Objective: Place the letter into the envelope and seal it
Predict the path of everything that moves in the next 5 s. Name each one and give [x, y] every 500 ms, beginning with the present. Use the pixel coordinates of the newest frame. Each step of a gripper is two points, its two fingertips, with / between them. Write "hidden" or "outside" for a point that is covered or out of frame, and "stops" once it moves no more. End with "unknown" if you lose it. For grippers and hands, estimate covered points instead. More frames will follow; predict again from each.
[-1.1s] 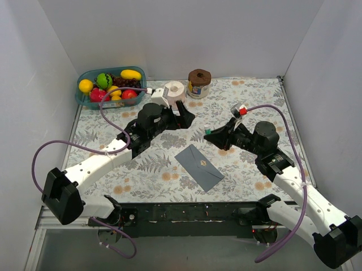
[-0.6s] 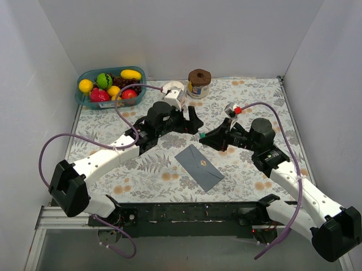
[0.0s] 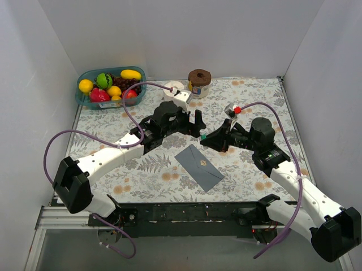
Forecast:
green and white glue stick: [203, 137] [204, 139] [205, 140] [205, 142] [204, 141] [206, 139] [202, 140] [191, 142] [171, 135] [157, 135] [151, 134]
robot's left gripper: [189, 120]/[207, 127] [191, 120]/[208, 129] [192, 120]/[209, 130] [193, 122]/[209, 134] [188, 121]/[207, 131] [164, 104]/[185, 107] [157, 113]/[178, 113] [141, 114]/[160, 110] [126, 113]/[144, 107] stops
robot's right gripper: [200, 141]/[201, 139] [201, 143]/[202, 141] [201, 144]/[202, 142] [201, 145]/[202, 143] [201, 143]/[202, 141] [204, 140]/[205, 138] [205, 141]/[207, 139] [188, 146]/[190, 145] [167, 138]/[169, 136] [154, 137]/[156, 136] [148, 138]/[149, 136]

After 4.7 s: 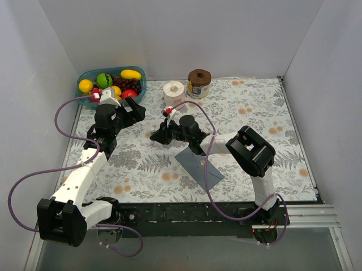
robot's right gripper: [150, 136]/[152, 135] [148, 136]/[149, 134] [152, 136]/[153, 134] [152, 135]/[154, 134] [156, 140]/[157, 138] [159, 143]/[161, 142] [158, 144]/[160, 143] [160, 146]/[162, 144] [159, 138]/[161, 136] [198, 124]/[200, 123] [210, 139]/[213, 139]

